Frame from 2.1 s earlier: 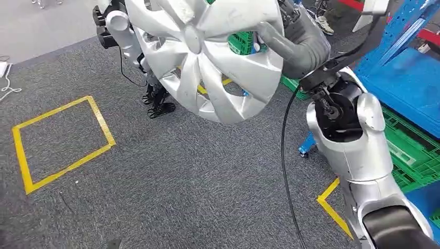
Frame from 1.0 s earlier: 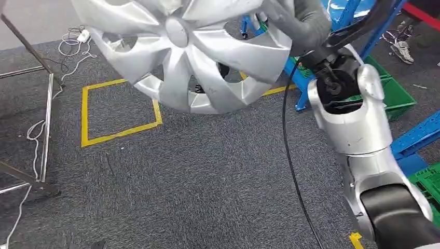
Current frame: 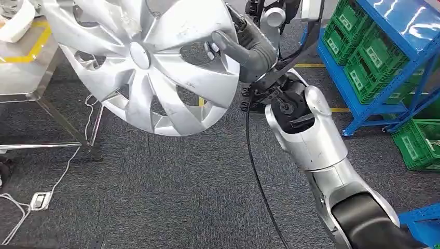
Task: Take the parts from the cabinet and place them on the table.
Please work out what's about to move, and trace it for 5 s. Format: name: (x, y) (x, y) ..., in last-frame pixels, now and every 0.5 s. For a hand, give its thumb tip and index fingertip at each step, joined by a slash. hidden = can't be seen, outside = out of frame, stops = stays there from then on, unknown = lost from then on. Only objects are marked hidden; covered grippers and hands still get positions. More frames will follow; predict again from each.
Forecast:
silver hubcap: (143, 51) (155, 52) (154, 50) (152, 54) (150, 56) (151, 56) (153, 55) (156, 51) (148, 47) (126, 48) (115, 53)
right robot hand: (214, 34)/(209, 53) (221, 37)/(216, 56) (219, 35)/(214, 54) (214, 40)/(211, 59) (212, 43)/(210, 61) (213, 44)/(211, 62) (215, 44)/(213, 62) (222, 39)/(218, 58) (224, 33)/(216, 53) (213, 31)/(204, 53) (204, 34)/(195, 57)

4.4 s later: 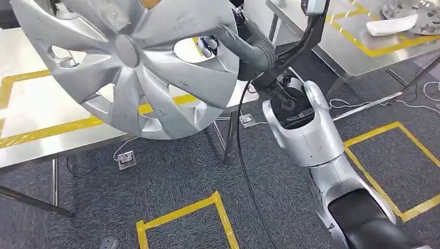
silver hubcap: (128, 47) (117, 52) (106, 58) (136, 43) (129, 37) (121, 33) (117, 31) (115, 28) (117, 24) (120, 24) (122, 24)
right robot hand: (215, 30)/(206, 52) (206, 33)/(197, 56) (197, 36)/(187, 60) (220, 25)/(210, 50) (212, 23)/(203, 46) (209, 16)/(199, 41) (207, 14)/(197, 39) (207, 10)/(198, 36) (212, 3)/(201, 28) (214, 5)/(203, 29) (214, 6)/(204, 30)

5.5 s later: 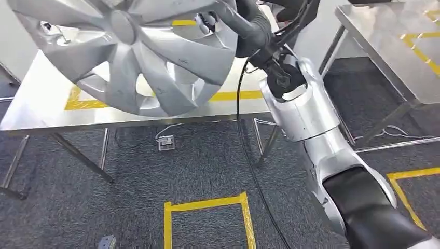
silver hubcap: (124, 24) (104, 26) (124, 27) (125, 29) (129, 31) (137, 30) (158, 26) (183, 7) hidden hidden (136, 78)
right robot hand: (215, 5)/(206, 30) (193, 5)/(185, 30) (212, 10)/(203, 33) (211, 14)/(202, 36) (213, 15)/(203, 38) (220, 15)/(209, 37) (213, 3)/(207, 15) outside outside outside (119, 75)/(98, 59)

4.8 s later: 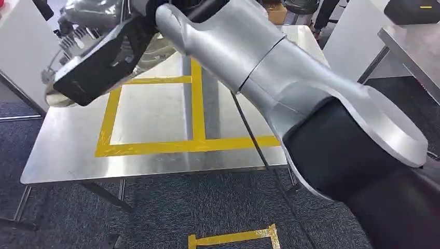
silver hubcap: (116, 63) (160, 89) (180, 73) (214, 50) (238, 44) (249, 37) (249, 28) (252, 51) (254, 66) stops
right robot hand: (93, 58)/(67, 40) (151, 88)/(134, 76) (177, 71)/(163, 56) (209, 44)/(195, 27) (233, 36)/(221, 19) (243, 28)/(234, 10) (243, 23)/(240, 7) (242, 47)/(241, 29) (240, 65)/(241, 45) (238, 72)/(238, 53) (239, 77)/(233, 58)
human hand: outside outside outside outside outside outside outside outside (9, 244)/(40, 229) (12, 238)/(41, 222) (8, 231)/(34, 215)

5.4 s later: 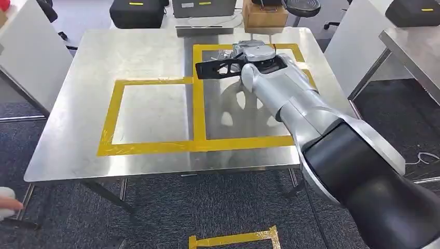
silver hubcap: (256, 67) (258, 98) (258, 98) (258, 98) (258, 98) (258, 98) (258, 98) (258, 98) (258, 98) (267, 103) (263, 102)
right robot hand: (239, 78)/(230, 56) (239, 87)/(232, 50) (237, 88)/(229, 50) (228, 73)/(219, 30) outside outside outside outside outside outside outside
human hand: (0, 221)/(22, 206) (3, 205)/(13, 198) outside outside outside outside outside outside outside outside outside

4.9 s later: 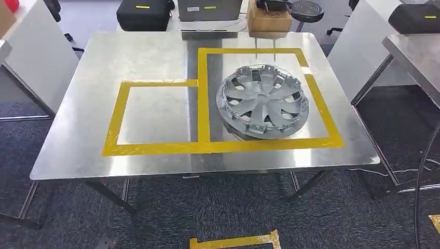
silver hubcap: (263, 102) (263, 102) (267, 103) (263, 102) (259, 102) (256, 101) (257, 101) (259, 99) (250, 90) (260, 78) (260, 68)
right robot hand: outside outside outside outside outside (351, 239)/(377, 234) (317, 242)/(343, 234) (306, 242)/(331, 234) (302, 238)/(326, 229) (303, 241)/(324, 230) (304, 236)/(323, 230)

